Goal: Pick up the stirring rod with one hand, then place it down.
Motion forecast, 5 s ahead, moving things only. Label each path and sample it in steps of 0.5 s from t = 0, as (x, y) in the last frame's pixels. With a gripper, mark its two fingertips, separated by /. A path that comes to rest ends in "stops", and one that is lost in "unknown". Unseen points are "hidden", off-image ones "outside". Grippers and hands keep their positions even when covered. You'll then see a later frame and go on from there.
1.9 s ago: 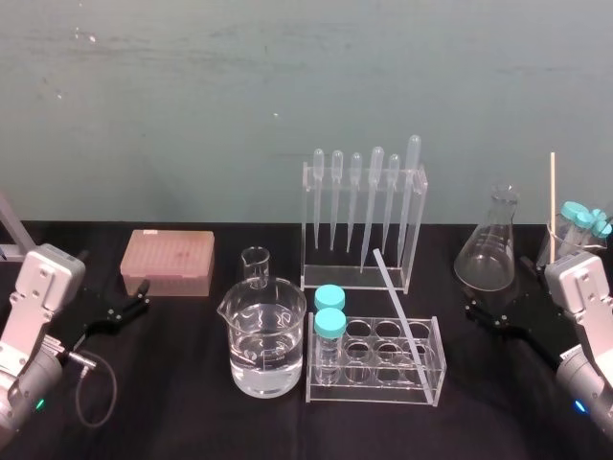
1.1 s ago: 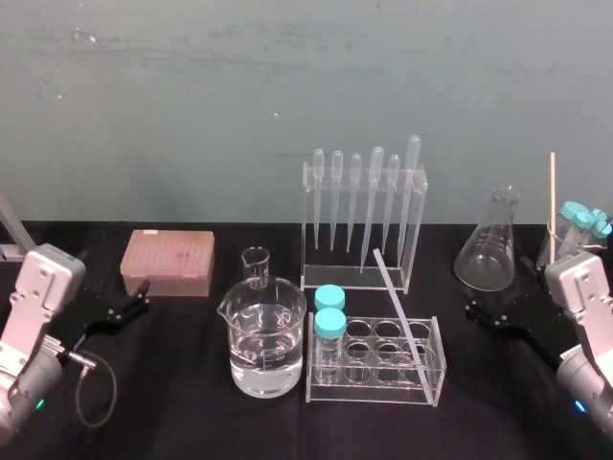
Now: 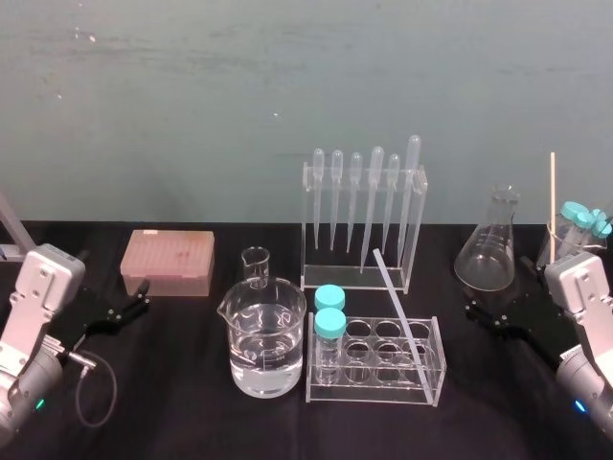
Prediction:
translucent white stirring rod: (403, 327) (403, 327) (403, 327) (403, 327) (403, 327) (403, 327) (404, 324) (405, 308) (407, 282) (411, 232) (417, 252)
robot's right gripper: (465, 287)/(518, 260) (471, 274)/(526, 248) (408, 260)/(457, 221) (355, 289)/(388, 259) (358, 288)/(390, 264) (359, 286)/(386, 265) (367, 281)/(380, 271) (375, 278)/(378, 276) (385, 225)/(388, 223) (396, 185)/(400, 181) (401, 207)/(405, 203)

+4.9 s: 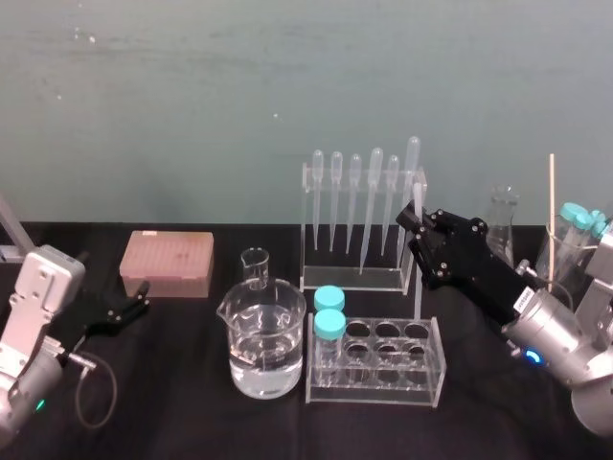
translucent white stirring rod: (418, 253) (417, 250) (416, 247) (416, 247) (416, 247) (416, 247) (416, 247) (416, 247) (421, 246) (423, 250) (414, 276)
robot's right gripper: (402, 208)/(405, 204) (400, 205)/(404, 201) (399, 204)/(403, 200) (400, 204)/(403, 200) (400, 204)/(403, 200) (400, 204)/(403, 200) (400, 204)/(403, 200) (400, 204)/(403, 200) (400, 203)/(403, 200) (408, 207)/(412, 203) (390, 242)/(393, 238)

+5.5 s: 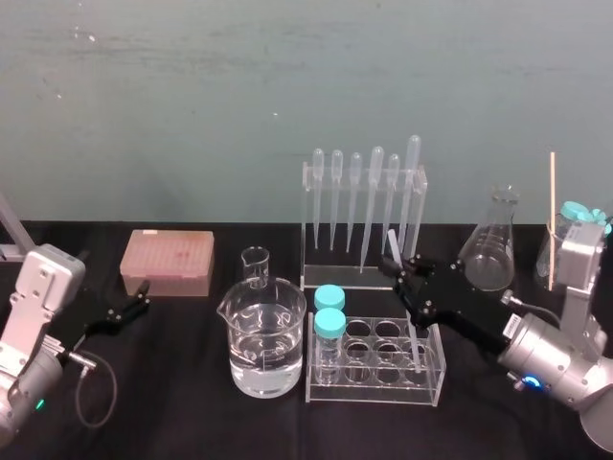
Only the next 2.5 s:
translucent white stirring rod: (405, 301) (404, 310) (402, 315) (401, 325) stops
robot's right gripper: (381, 259)/(384, 255) (378, 271)/(381, 268) (376, 271)/(381, 266) (366, 278)/(384, 255) (360, 281)/(392, 242) (442, 198)/(489, 176)

